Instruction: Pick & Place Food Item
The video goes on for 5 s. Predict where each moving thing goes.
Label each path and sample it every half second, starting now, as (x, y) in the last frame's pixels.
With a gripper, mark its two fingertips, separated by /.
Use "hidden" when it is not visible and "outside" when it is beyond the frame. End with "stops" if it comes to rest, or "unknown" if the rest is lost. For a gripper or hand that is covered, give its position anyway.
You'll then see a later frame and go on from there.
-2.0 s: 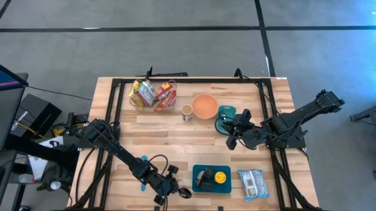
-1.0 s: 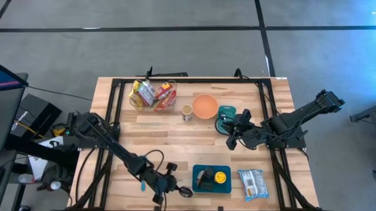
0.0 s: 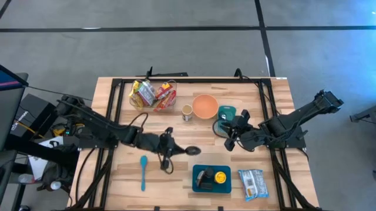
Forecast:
black spoon: (181, 152) (183, 146) (182, 144) (183, 139) stops
robot's left gripper: (185, 152)/(185, 152) (188, 147)/(188, 147) (187, 145)/(187, 145) (188, 139)/(188, 140) stops
robot's right gripper: (220, 126)/(221, 124) (215, 131)/(217, 129) (220, 132)/(222, 130) (217, 135)/(219, 132) (210, 140)/(211, 137) (205, 142)/(207, 135) (201, 139)/(203, 133) (193, 139)/(195, 133) (191, 139)/(192, 134) (193, 137)/(193, 134) (194, 135)/(194, 135)

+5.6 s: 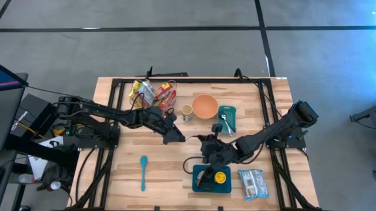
black spoon: (184, 141) (195, 134) (213, 124) (228, 115) (233, 115) (232, 119) (231, 122) (230, 122) stops
robot's left gripper: (185, 139)/(185, 141) (185, 137)/(185, 139) (185, 136)/(185, 140) (186, 137)/(186, 142) (187, 138)/(187, 144) (187, 140)/(187, 145) (187, 140)/(187, 145) (187, 140)/(187, 145) (187, 140)/(187, 145) (187, 144)/(186, 149) (183, 154)/(181, 160)
robot's right gripper: (198, 135)/(198, 135) (208, 132)/(208, 132) (226, 125)/(226, 125) (242, 120)/(242, 120) (247, 119)/(247, 119) (243, 124)/(243, 124) (243, 128)/(244, 128) (239, 128)/(240, 128) stops

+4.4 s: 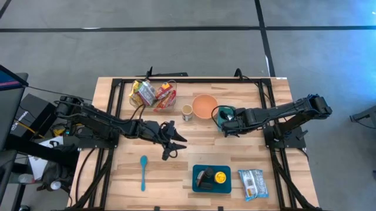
robot's left gripper: (187, 142)/(186, 147) (184, 152)/(183, 158) (178, 160)/(176, 166) (172, 156)/(173, 160) (154, 163)/(157, 166) (142, 167)/(147, 168) (141, 164)/(146, 165) (142, 167)/(145, 168) stops
robot's right gripper: (238, 128)/(240, 128) (239, 128)/(241, 128) (231, 118)/(233, 117) (225, 112)/(227, 111) (224, 110)/(226, 109) stops

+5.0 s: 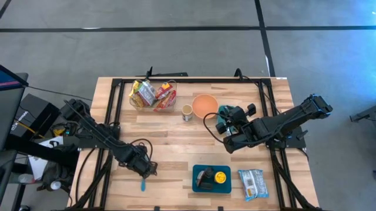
blue spoon: (143, 173) (143, 173) (143, 173) (143, 173) (144, 173) (145, 172) (150, 165) (158, 153) (165, 150) (173, 147) (176, 149)
robot's left gripper: (141, 169)/(145, 170) (141, 167)/(147, 168) (141, 168)/(146, 169) (142, 168)/(147, 169) (143, 168)/(145, 168) (144, 167)/(145, 168) (151, 161)/(152, 162) (163, 147)/(164, 148) (173, 143)/(173, 145) (180, 145)/(180, 146) (179, 147)/(179, 148)
robot's right gripper: (224, 107)/(226, 106) (224, 107)/(226, 106) (224, 107)/(226, 106) (224, 107)/(226, 106) (224, 107)/(226, 106) (224, 107)/(226, 106) (224, 107)/(226, 106) (224, 109)/(226, 108) (222, 108)/(224, 106) (219, 112)/(221, 111) (200, 134)/(200, 132)

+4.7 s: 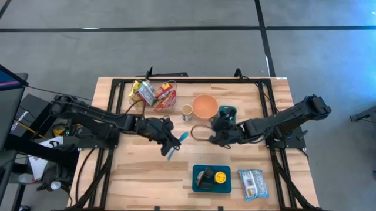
blue spoon: (177, 146) (175, 150) (174, 153) (173, 154) (173, 154) (173, 154) (173, 154) (174, 152) (179, 147) (193, 136) (209, 123)
robot's left gripper: (180, 143)/(181, 144) (178, 149)/(178, 150) (177, 151)/(177, 151) (177, 151)/(177, 152) (177, 151)/(177, 152) (177, 151)/(177, 152) (177, 151)/(177, 152) (176, 151)/(177, 153) (174, 150)/(175, 154) (175, 146)/(176, 151) (178, 132)/(180, 137)
robot's right gripper: (211, 118)/(213, 116) (198, 138)/(198, 136) (194, 141)/(194, 137) (186, 145)/(186, 138) (184, 145)/(183, 139) (184, 144)/(183, 140) (184, 142)/(184, 142) (185, 140)/(185, 140) (192, 135)/(192, 135) (203, 129)/(203, 129) (222, 117)/(222, 117)

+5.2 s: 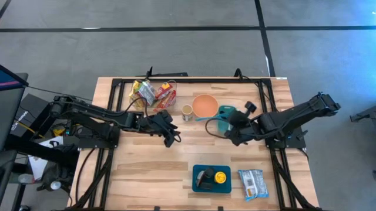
blue spoon: (215, 118) (225, 111) (233, 115) (232, 117) (230, 118) (229, 119) stops
robot's left gripper: (178, 128)/(180, 133) (177, 123)/(180, 128) (179, 127)/(182, 133) (181, 128)/(184, 134) (182, 127)/(184, 134) (182, 128)/(184, 134) (182, 127)/(184, 134) (182, 127)/(184, 134) (182, 127)/(184, 134) (183, 129)/(184, 135) (185, 136)/(185, 143)
robot's right gripper: (228, 115)/(228, 115) (240, 115)/(240, 115) (248, 120)/(248, 120) (244, 123)/(244, 123) (243, 126)/(243, 126) (241, 126)/(242, 126) (240, 126)/(243, 126) (242, 128)/(245, 128) (242, 125)/(245, 125) (224, 127)/(226, 126) (216, 134)/(217, 131)

